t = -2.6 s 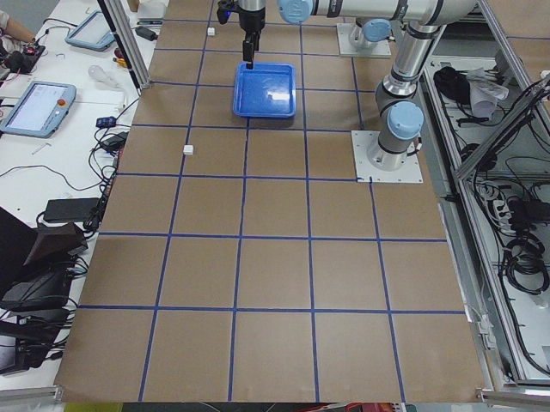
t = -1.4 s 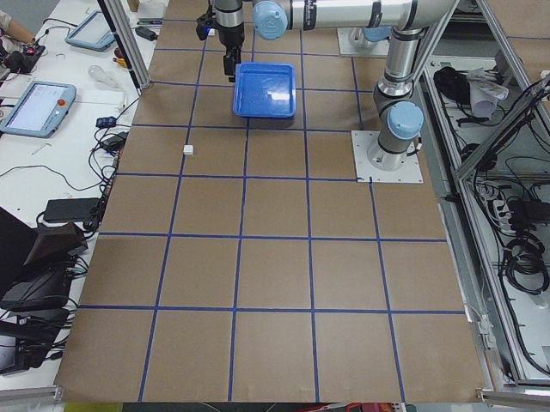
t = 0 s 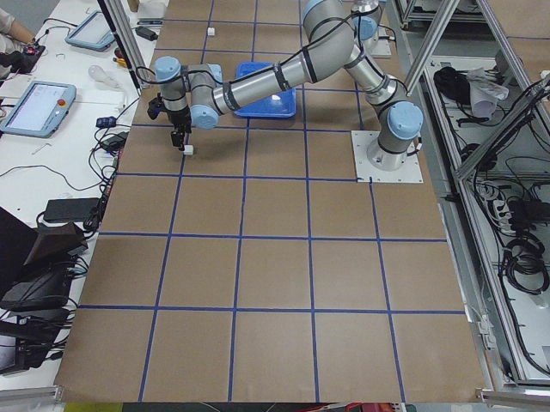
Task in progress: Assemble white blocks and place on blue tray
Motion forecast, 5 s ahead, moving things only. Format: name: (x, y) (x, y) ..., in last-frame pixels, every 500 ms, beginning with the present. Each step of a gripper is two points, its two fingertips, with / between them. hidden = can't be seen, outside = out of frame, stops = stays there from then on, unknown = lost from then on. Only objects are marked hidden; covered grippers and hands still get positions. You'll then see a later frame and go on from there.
white block: (188, 149) (188, 149) (188, 149) (188, 149) (189, 147) (194, 139) (209, 121) (233, 94) (244, 89) (253, 87) (261, 86)
robot's left gripper: (183, 149)/(189, 133) (186, 157)/(191, 141) (185, 155)/(189, 140) (186, 155)/(189, 142) (187, 155)/(189, 145) (190, 149)/(191, 142) (205, 125)/(206, 119) (230, 100)/(230, 93) (248, 87)/(247, 81) (257, 88)/(257, 82) (260, 91)/(260, 86)
robot's right gripper: outside outside (230, 7)/(217, 4) (225, 15)/(211, 11) (226, 20)/(211, 17) (223, 25)/(206, 22) (219, 27)/(202, 25) (221, 29)/(204, 27) (221, 30)/(205, 28) (220, 31)/(207, 30) (218, 31)/(212, 31)

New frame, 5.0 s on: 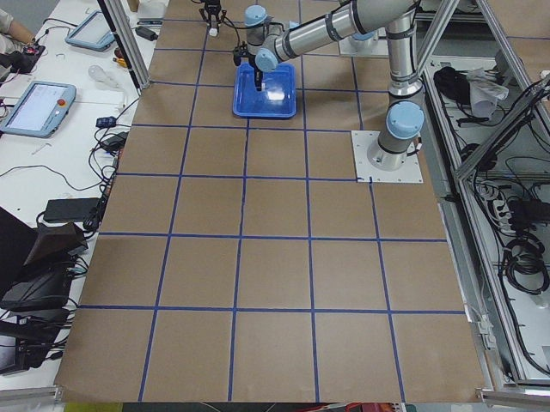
white block: (261, 86) (264, 89) (267, 92) (268, 94) (268, 94) (268, 95) hidden hidden hidden hidden hidden
robot's left gripper: (260, 91)/(260, 86) (264, 94)/(264, 88) (267, 97)/(267, 91) (266, 98)/(266, 88) (261, 97)/(261, 86) (264, 101)/(264, 96) (269, 100)/(269, 100) stops
robot's right gripper: (218, 31)/(212, 31) (220, 27)/(214, 27) (223, 23)/(217, 23) (228, 29)/(222, 30) (243, 37)/(236, 38) (257, 54)/(250, 55) (262, 68)/(255, 68) (263, 78)/(256, 79) (267, 83)/(260, 84) (269, 85)/(262, 86) (271, 87)/(264, 88)

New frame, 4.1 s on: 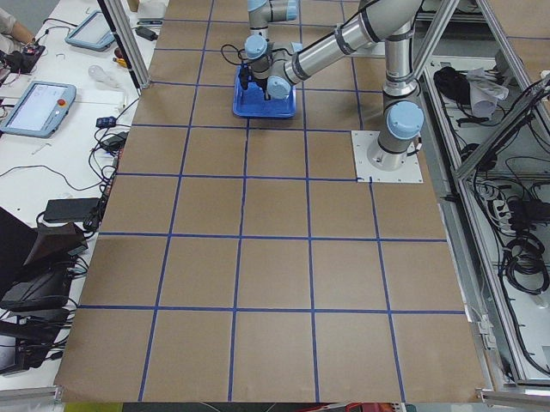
robot's right gripper: (268, 84)/(261, 85) (269, 85)/(262, 86) (271, 87)/(264, 88) (272, 87)/(265, 88) (274, 88)/(267, 89) (273, 88)/(266, 89) (271, 88)/(264, 89) (274, 86)/(261, 87) (274, 78)/(258, 77) (264, 64)/(251, 59) (252, 39)/(244, 34)

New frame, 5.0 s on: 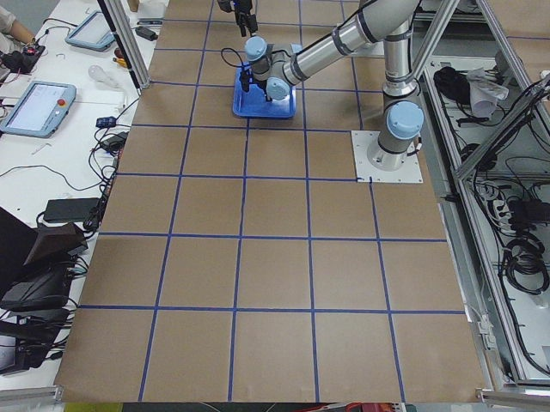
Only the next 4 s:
robot's left gripper: (271, 99)/(271, 99) (272, 99)/(272, 98) (271, 99)/(271, 99) (269, 97)/(269, 97) (268, 93)/(268, 93) (265, 94)/(265, 93) (260, 92)/(261, 90) (257, 81)/(258, 69) (264, 71)/(267, 53)
robot's right gripper: (252, 39)/(244, 34) (247, 17)/(243, 10) (249, 0)/outside outside outside outside outside stops

